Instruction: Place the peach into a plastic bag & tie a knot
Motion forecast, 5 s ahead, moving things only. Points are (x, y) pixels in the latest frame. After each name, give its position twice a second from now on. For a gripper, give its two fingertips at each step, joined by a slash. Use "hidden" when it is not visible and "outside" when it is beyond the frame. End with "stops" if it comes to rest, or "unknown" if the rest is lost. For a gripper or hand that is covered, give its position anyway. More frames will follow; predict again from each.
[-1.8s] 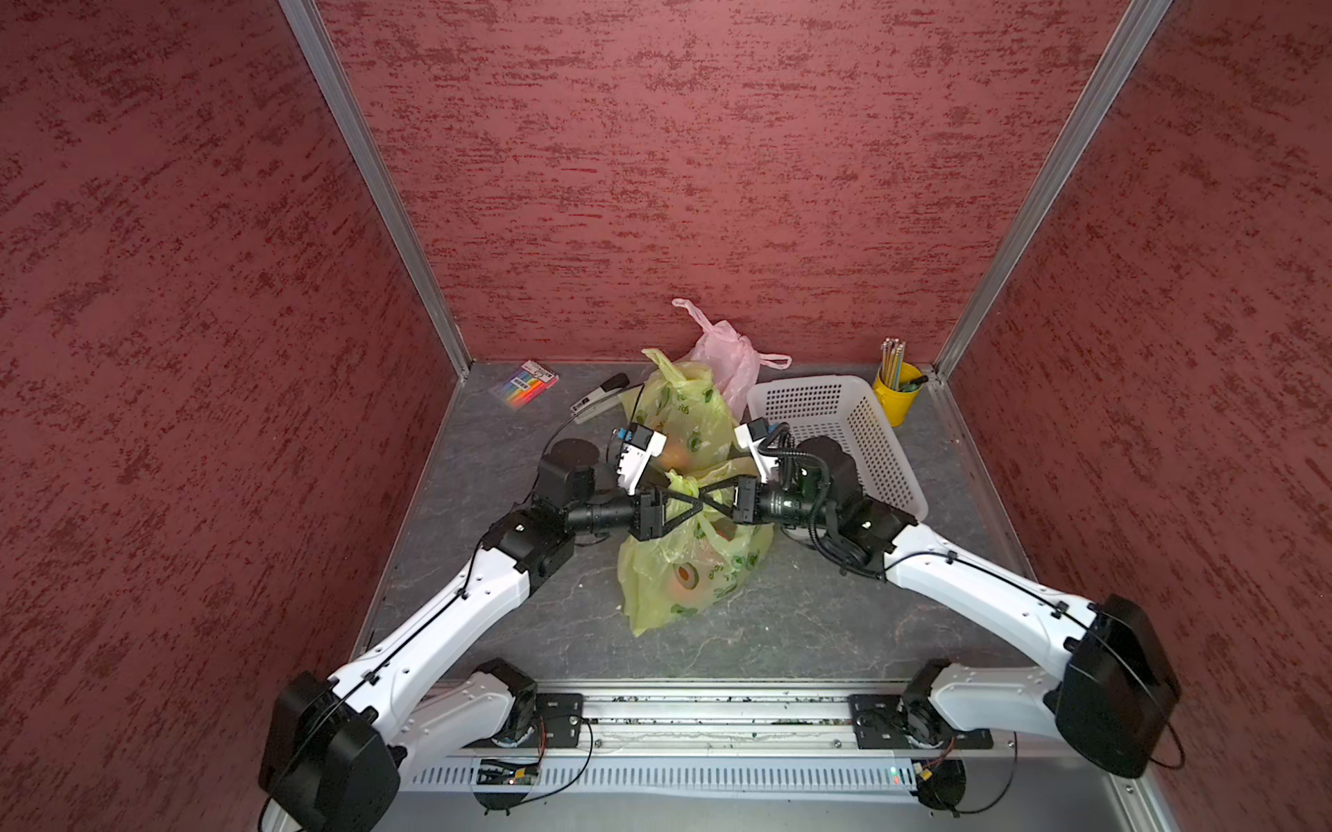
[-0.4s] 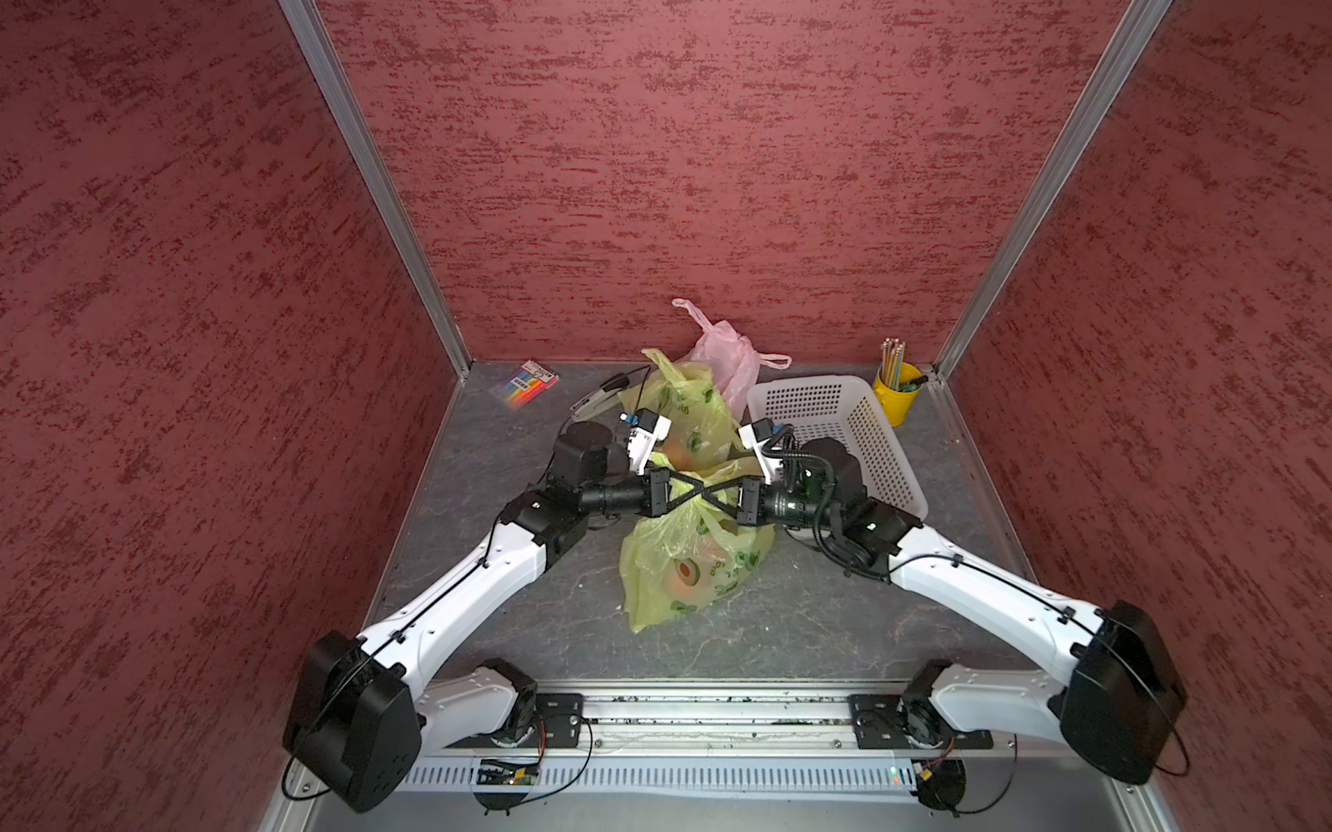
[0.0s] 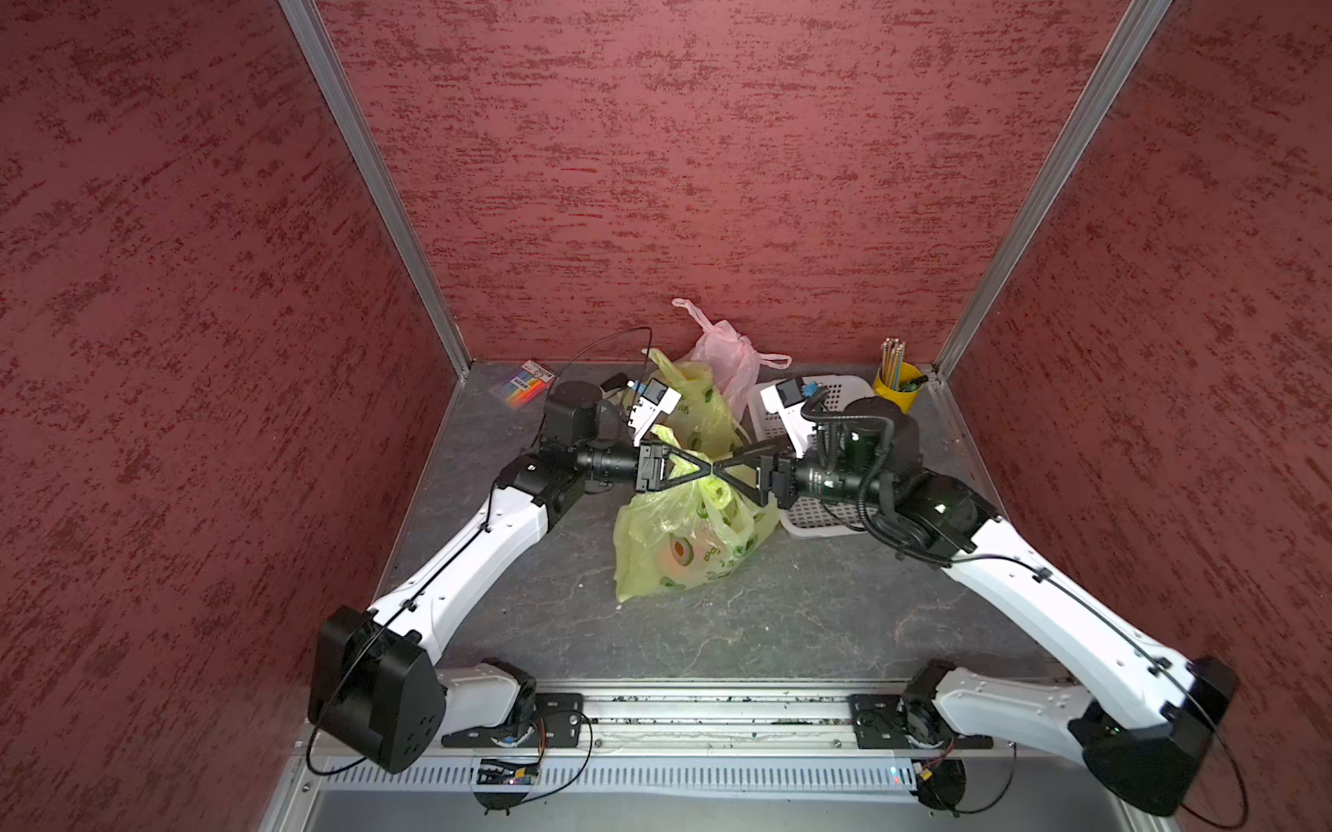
yellow-green plastic bag: (689, 526) (697, 548) (703, 562) (706, 562) (719, 549) (717, 553) (711, 555) (711, 557) (718, 534) (724, 505) (693, 516)
peach: (681, 557) (697, 582) (713, 597) (724, 597) (724, 581) (720, 584) (715, 585) (716, 588) (723, 561) (730, 528) (697, 547)
robot's left gripper: (710, 470)/(710, 470) (710, 484)/(710, 484) (709, 491)/(709, 491) (696, 480)/(697, 486) (699, 493)/(708, 502) (702, 508)/(702, 508) (692, 503)/(692, 503) (693, 506)/(693, 506) (712, 509)/(712, 509) (721, 498)/(733, 509) (716, 500)/(725, 517)
robot's right gripper: (714, 469)/(732, 456) (687, 495)/(694, 472) (699, 519)/(699, 511) (699, 504)/(699, 504) (700, 483)/(700, 483) (701, 485)/(701, 485) (703, 490)/(706, 487) (706, 486)/(708, 485) (705, 459)/(705, 459) (695, 439)/(695, 439) (681, 417)/(682, 417)

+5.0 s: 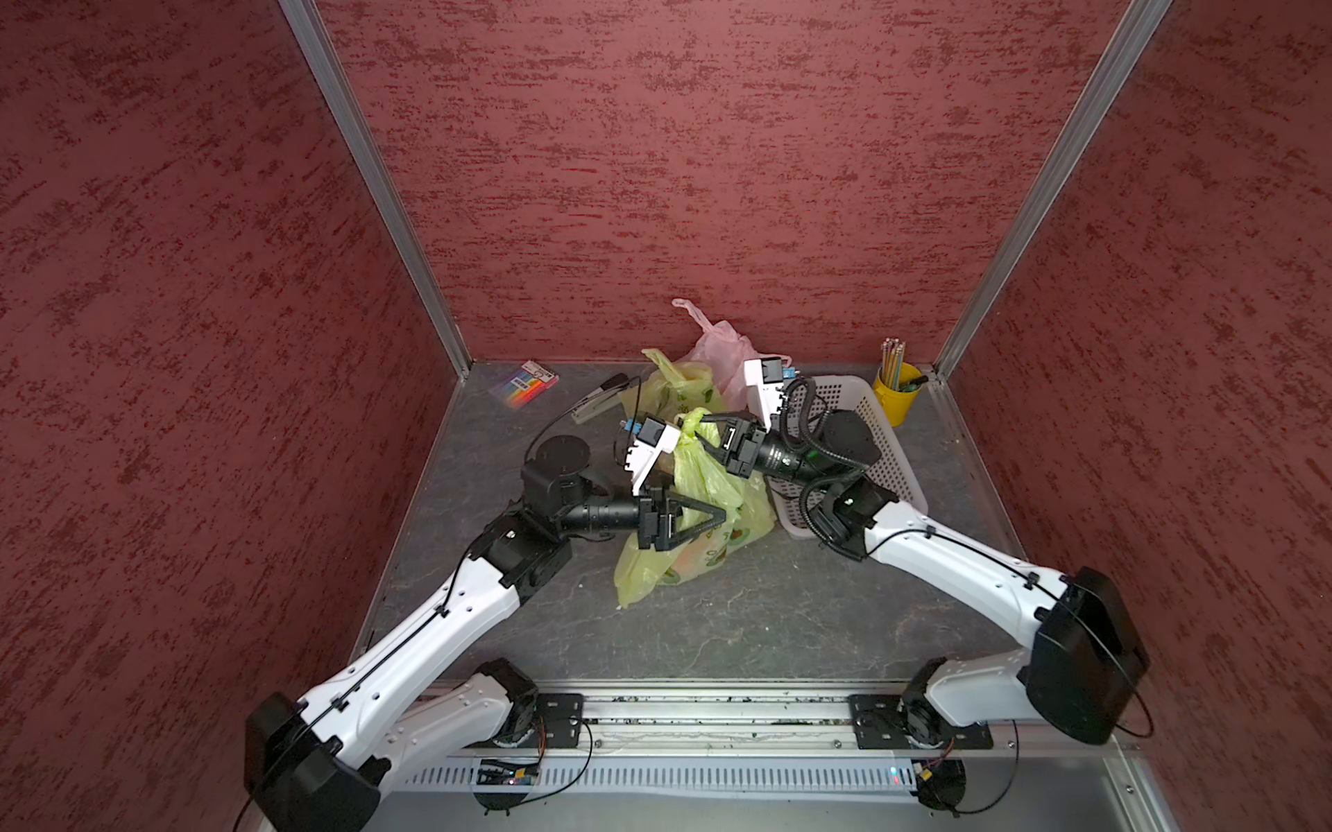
yellow-green plastic bag: (693, 516) (706, 499) (694, 498) (683, 498) (678, 499) (681, 498) (683, 493) (679, 491) (677, 498) (675, 508) (664, 516)
peach: (697, 547) (701, 522) (689, 523) (677, 524) (670, 530) (675, 530) (676, 524) (670, 519) (667, 524) (665, 532) (652, 539)
robot's left gripper: (716, 500)/(725, 517) (729, 502)/(740, 522) (696, 498)/(707, 515) (662, 498)/(670, 511) (648, 465)/(648, 473) (652, 435)/(653, 435) (677, 432)/(680, 429) (681, 416)/(682, 414) (681, 413)/(681, 413) (671, 428)/(671, 428) (652, 451)/(652, 451)
robot's right gripper: (681, 417)/(682, 417) (674, 408)/(674, 408) (678, 395)/(678, 395) (684, 396)/(684, 396) (683, 399)/(683, 399) (684, 399)/(684, 399) (683, 400)/(683, 400) (683, 400)/(683, 400) (683, 403)/(683, 403) (679, 416)/(678, 414) (687, 447)/(694, 440)

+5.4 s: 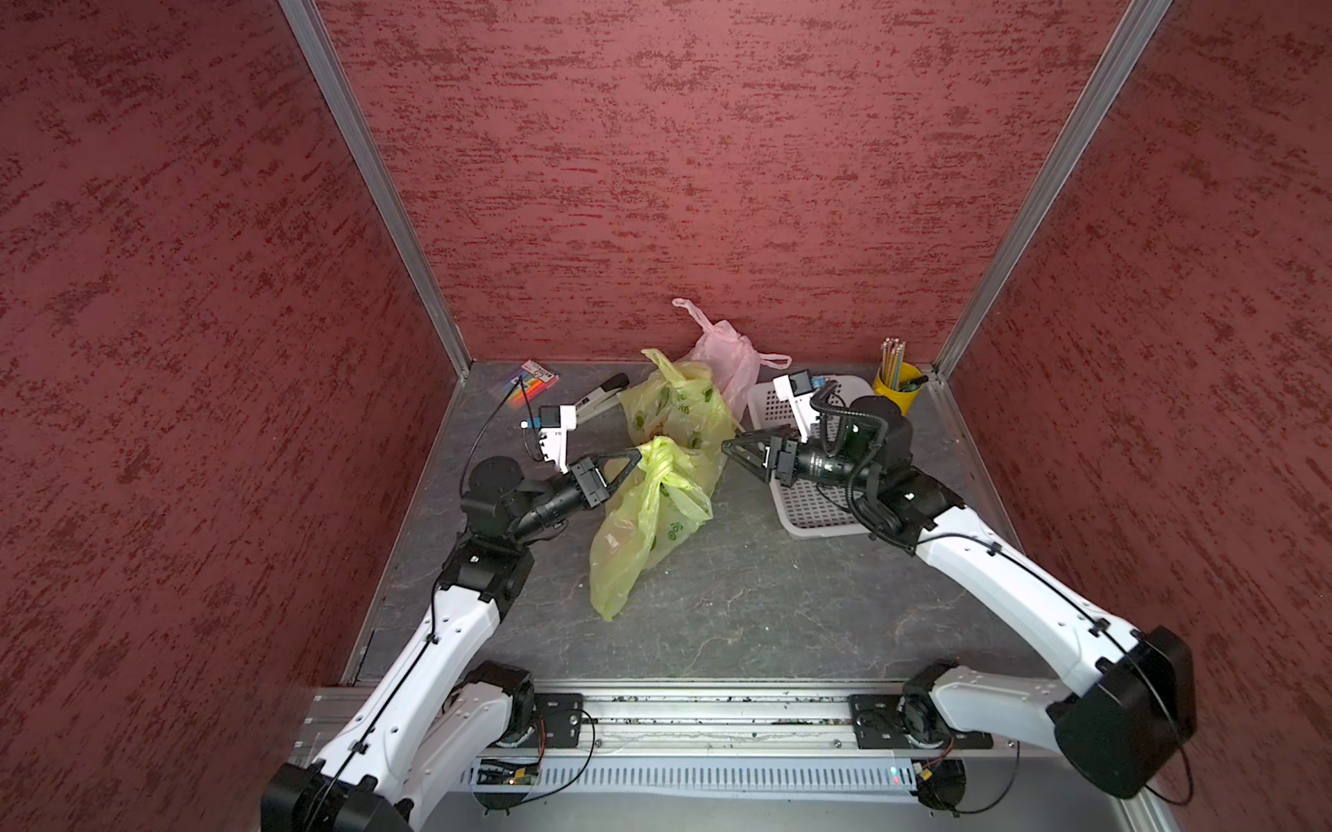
yellow-green plastic bag: (649, 522) (653, 524) (649, 526) (649, 526) (637, 532) (633, 531) (634, 530) (631, 538) stops
peach: (637, 545) (641, 547) (637, 547) (631, 547) (608, 553) (602, 552) (604, 549) (599, 551) (606, 560) (623, 568) (625, 570)
robot's left gripper: (639, 454)/(639, 454) (639, 454)/(639, 454) (640, 456)/(640, 456) (632, 458)/(632, 458) (605, 467)/(605, 467) (602, 477)/(602, 477) (602, 471)/(602, 471) (606, 474)/(606, 474) (610, 473)/(610, 473) (613, 490)/(614, 479) (620, 495)/(620, 495)
robot's right gripper: (721, 447)/(733, 441) (690, 481)/(695, 473) (678, 485)/(682, 480) (683, 481)/(683, 481) (700, 467)/(700, 467) (699, 469)/(701, 467) (674, 436)/(698, 421) (637, 471)/(654, 463) (638, 478)/(639, 477) stops

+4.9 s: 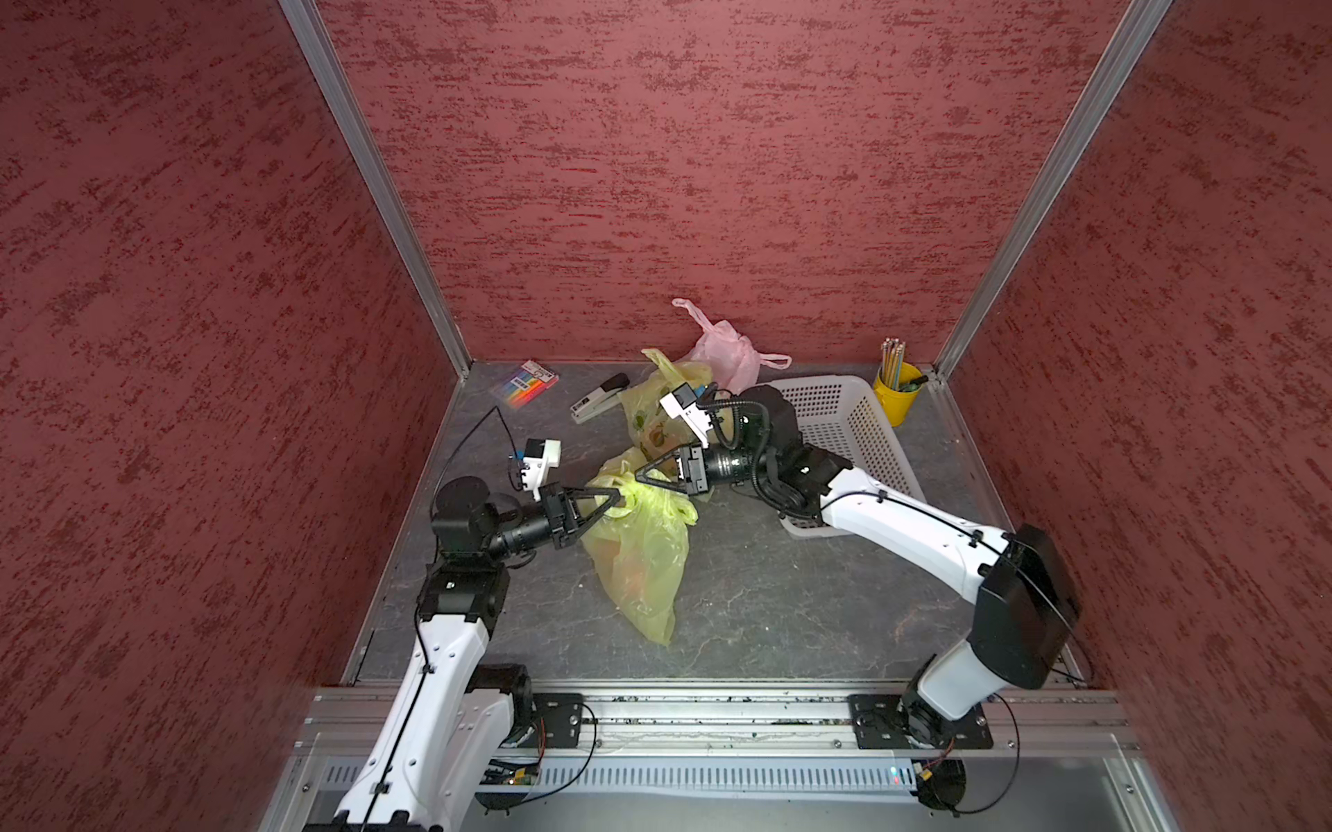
yellow-green plastic bag: (637, 545) (637, 543) (636, 543) (635, 543) (635, 543) (635, 541) (663, 537) (686, 542) (691, 578) (680, 596) (679, 601)
peach: (624, 570) (626, 572) (626, 572) (627, 573) (628, 575) (626, 568) (652, 559) (678, 562) (702, 606) stops
robot's left gripper: (619, 495)/(619, 495) (620, 493)/(620, 493) (620, 493)/(620, 493) (619, 493)/(619, 493) (619, 493)/(619, 493) (611, 488)/(611, 488) (551, 460)/(551, 460) (528, 467)/(539, 438) (477, 443)/(520, 420) (490, 475)/(536, 459) (523, 487)/(568, 482)
robot's right gripper: (635, 477)/(635, 477) (680, 480)/(688, 477) (685, 510)/(692, 509) (676, 514)/(681, 514) (675, 519)/(679, 520) (691, 498)/(691, 498) (765, 446)/(765, 446) (794, 432)/(816, 445) (878, 406)/(927, 424) (879, 461)/(933, 474) (886, 465)/(939, 479)

